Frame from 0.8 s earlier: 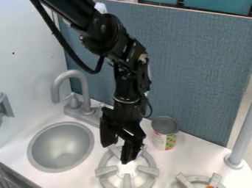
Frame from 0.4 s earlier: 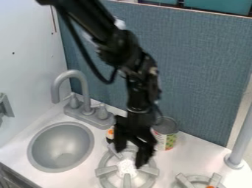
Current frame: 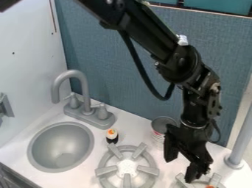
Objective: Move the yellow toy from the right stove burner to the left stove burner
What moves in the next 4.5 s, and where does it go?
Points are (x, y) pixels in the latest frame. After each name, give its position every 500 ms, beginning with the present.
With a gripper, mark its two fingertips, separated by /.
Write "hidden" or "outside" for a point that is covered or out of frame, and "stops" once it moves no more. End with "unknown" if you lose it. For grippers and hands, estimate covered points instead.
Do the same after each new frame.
yellow toy chicken: (210, 187) (210, 187) (210, 187) hidden (191, 182) (152, 174) (119, 171) (107, 174) (107, 168) (108, 161)
black robot gripper: (169, 160)/(189, 181) (181, 172)/(203, 185) (194, 184)/(217, 187) (201, 187)/(220, 187) (192, 176)/(205, 183) (149, 160)/(160, 169) (113, 159)/(126, 165) (98, 165)/(112, 169) (99, 160)/(116, 168) (100, 154)/(122, 167)

